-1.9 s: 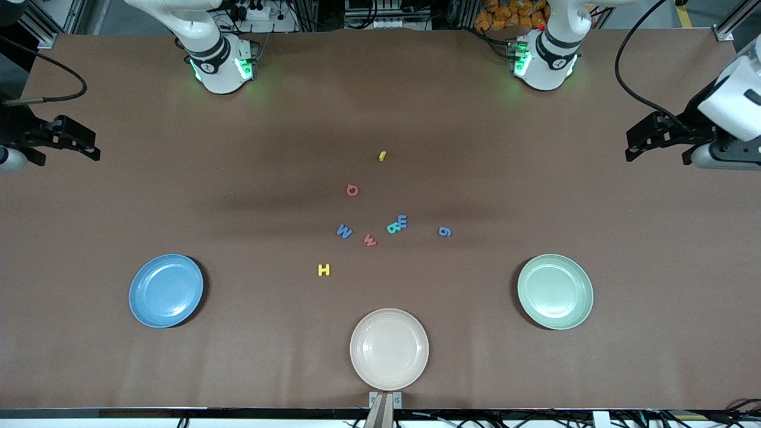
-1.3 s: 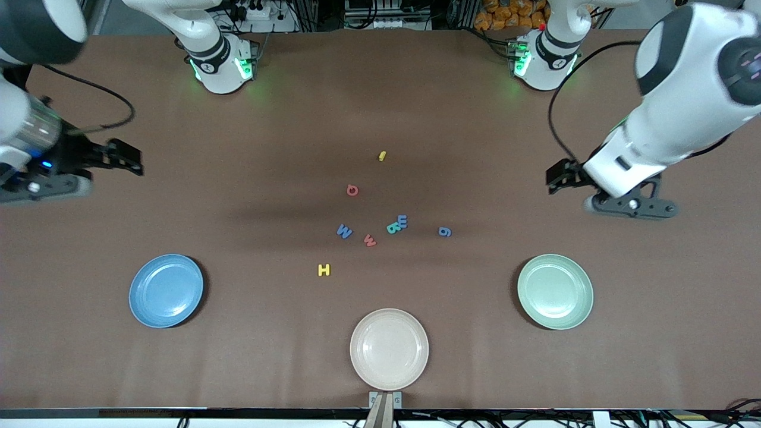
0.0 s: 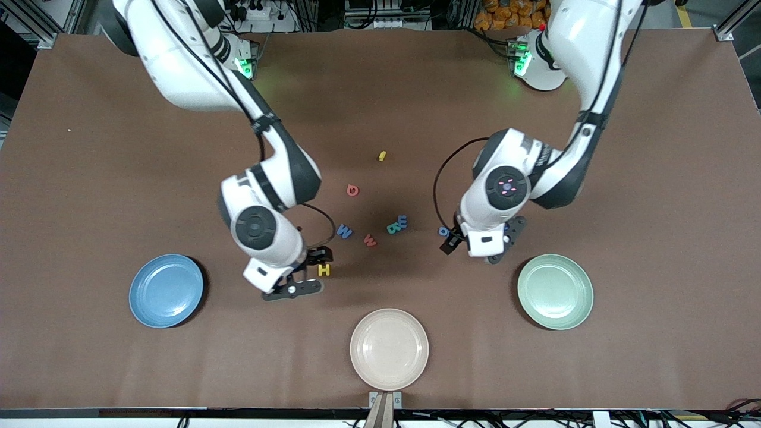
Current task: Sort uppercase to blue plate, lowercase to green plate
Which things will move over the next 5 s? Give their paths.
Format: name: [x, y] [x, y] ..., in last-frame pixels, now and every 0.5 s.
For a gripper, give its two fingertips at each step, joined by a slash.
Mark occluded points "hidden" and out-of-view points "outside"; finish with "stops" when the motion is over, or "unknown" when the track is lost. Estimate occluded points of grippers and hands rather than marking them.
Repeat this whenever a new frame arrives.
yellow letter H: [323, 270] hidden [323, 270] hidden hidden [296, 283] hidden hidden hidden [178, 298] [178, 298]
blue letter g: [445, 232] hidden hidden hidden hidden hidden hidden hidden hidden hidden [537, 277]
robot's left gripper: [447, 245]/[467, 218] [438, 254]/[448, 225] [440, 256]/[443, 227] [440, 248]/[442, 221] [442, 246]/[445, 224] [444, 242]/[446, 234] [475, 264]/[479, 257] [539, 278]/[546, 272] [548, 278]/[559, 273] [504, 276]/[536, 269] [437, 248]/[471, 249]
robot's right gripper: [289, 268]/[323, 262] [298, 274]/[329, 269] [301, 272]/[333, 269] [309, 269]/[340, 266] [320, 271]/[331, 270] [295, 284]/[307, 283] [224, 295]/[236, 293] [171, 298]/[184, 294] [152, 298]/[173, 291] [150, 299]/[186, 287] [164, 296]/[198, 285]

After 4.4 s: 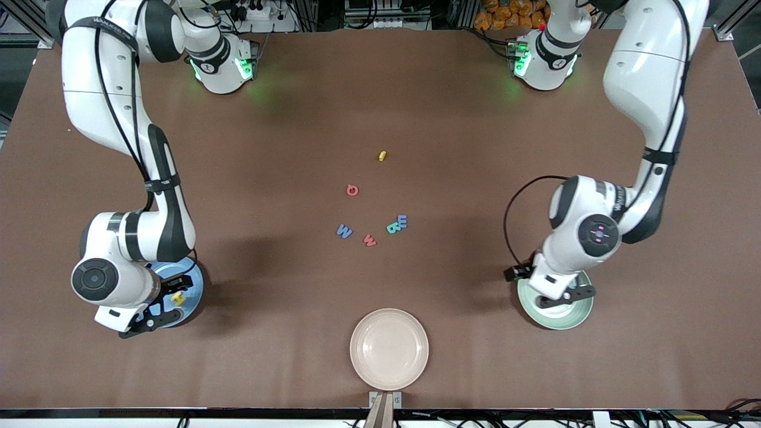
robot's left gripper: [512, 278]/[543, 270] [443, 251]/[477, 251] [398, 221]/[431, 224] [392, 212]/[423, 216] [393, 212]/[420, 215] [392, 213]/[417, 215] [394, 215]/[418, 216] [393, 216]/[417, 217] [394, 218]/[416, 219] [396, 218]/[415, 220] [397, 219]/[408, 220]
robot's right gripper: [149, 300]/[184, 287] [164, 296]/[198, 285] [167, 295]/[201, 284] [168, 295]/[202, 284] [168, 295]/[202, 284] [168, 295]/[202, 284] [169, 295]/[203, 284] [194, 291]/[228, 283] [219, 287]/[252, 282] [226, 285]/[259, 281] [227, 286]/[260, 282]

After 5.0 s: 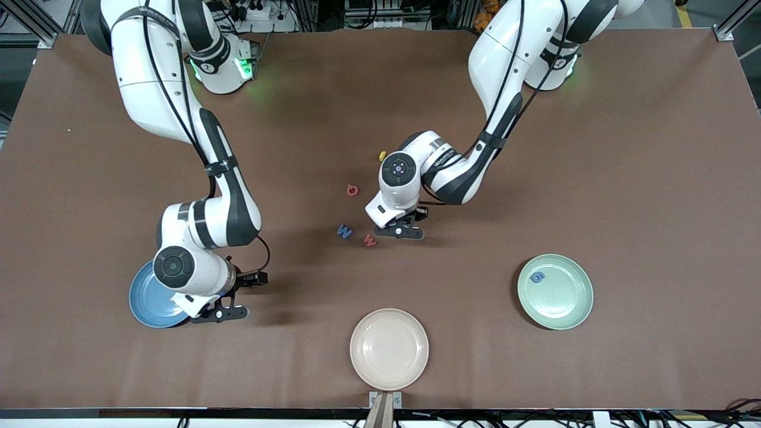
robot's left gripper: [397, 219]/[408, 220] [397, 220]/[406, 221] [416, 238]/[426, 238] [500, 270]/[511, 271] [554, 278]/[565, 280] [557, 286]/[569, 287] [549, 286]/[583, 291] [545, 287]/[581, 293] [541, 285]/[576, 291] stops
robot's right gripper: [227, 286]/[260, 282] [233, 283]/[266, 282] [247, 279]/[280, 282] [278, 271]/[309, 278] [328, 250]/[357, 262] [355, 231]/[382, 246] [378, 220]/[405, 231] [373, 227]/[403, 232] [377, 224]/[406, 227] [376, 221]/[405, 228] [374, 228]/[399, 243]

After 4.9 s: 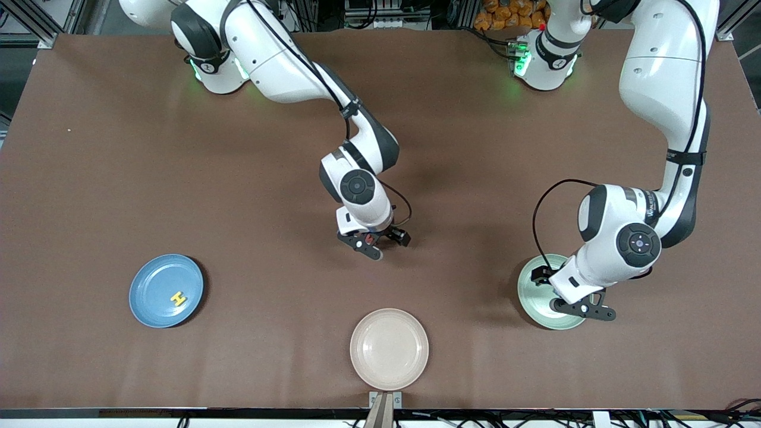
robot's left gripper: [539, 284]/[574, 290] [539, 284]/[574, 290] [539, 284]/[574, 290] [538, 283]/[573, 290] [538, 283]/[573, 290] [538, 283]/[573, 290] [538, 283]/[573, 290] [538, 283]/[573, 289] [536, 283]/[571, 289] [494, 277]/[529, 279] [424, 254]/[457, 247]
robot's right gripper: [374, 227]/[400, 241] [378, 225]/[396, 247] [385, 220]/[396, 247] [385, 220]/[395, 247] [383, 219]/[392, 246] [386, 216]/[395, 243] [388, 215]/[397, 241] [391, 225]/[395, 235] [386, 228]/[390, 236] [326, 242]/[332, 250] [256, 255]/[265, 261]

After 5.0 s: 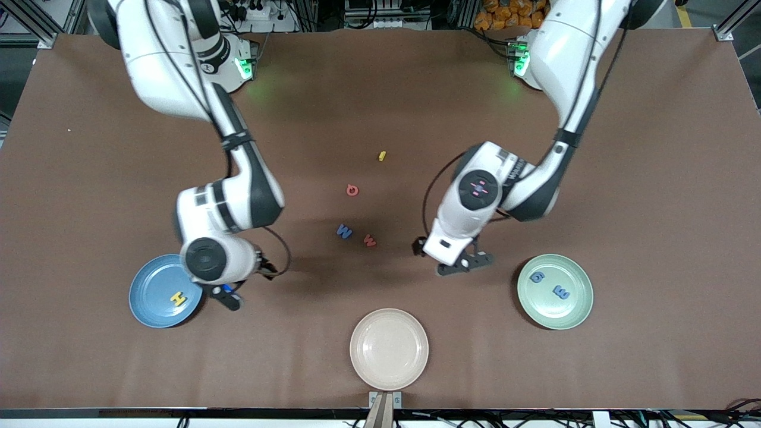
robot's left gripper: [423, 254]/[455, 246] [380, 232]/[409, 220] [362, 227]/[390, 214] [362, 231]/[387, 219] [363, 235]/[387, 224] [363, 240]/[386, 229] [362, 244]/[385, 232] [364, 248]/[386, 237] [364, 249]/[385, 238] [361, 248]/[381, 238] [362, 246]/[378, 239]
robot's right gripper: [255, 256]/[263, 262] [195, 262]/[205, 265] [146, 270]/[157, 271] [135, 273]/[163, 275] [130, 272]/[167, 276] [135, 270]/[171, 273] [141, 268]/[176, 271] [147, 262]/[182, 265] [159, 247]/[192, 246] [153, 249]/[186, 247] [150, 249]/[184, 247]

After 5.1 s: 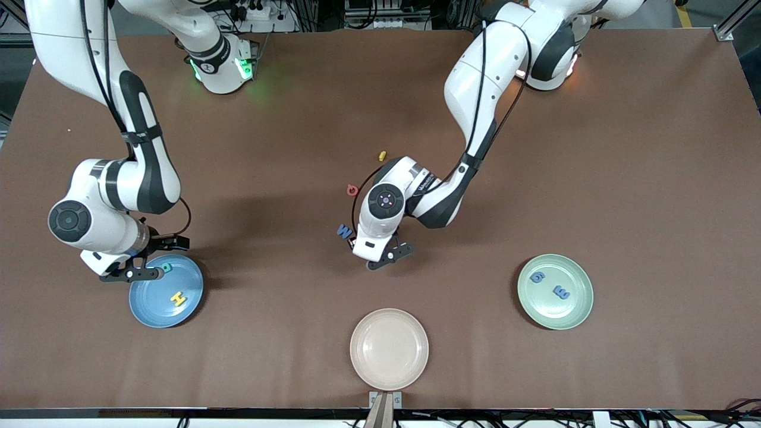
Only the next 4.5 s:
robot's left gripper: [362, 246]/[377, 239] [365, 244]/[372, 241] [382, 257]/[391, 253] [447, 261]/[457, 259] [505, 268]/[515, 266] [535, 274]/[545, 272] [546, 271]/[556, 270] [560, 272]/[569, 273] [553, 272]/[572, 274] [526, 265]/[561, 268]
robot's right gripper: [150, 249]/[184, 247] [153, 249]/[186, 248] [185, 251]/[218, 247] [263, 250]/[295, 237] [332, 238]/[356, 219] [342, 238]/[364, 217] [335, 242]/[355, 220] [333, 241]/[353, 219] [340, 236]/[348, 228] [306, 254]/[316, 246]

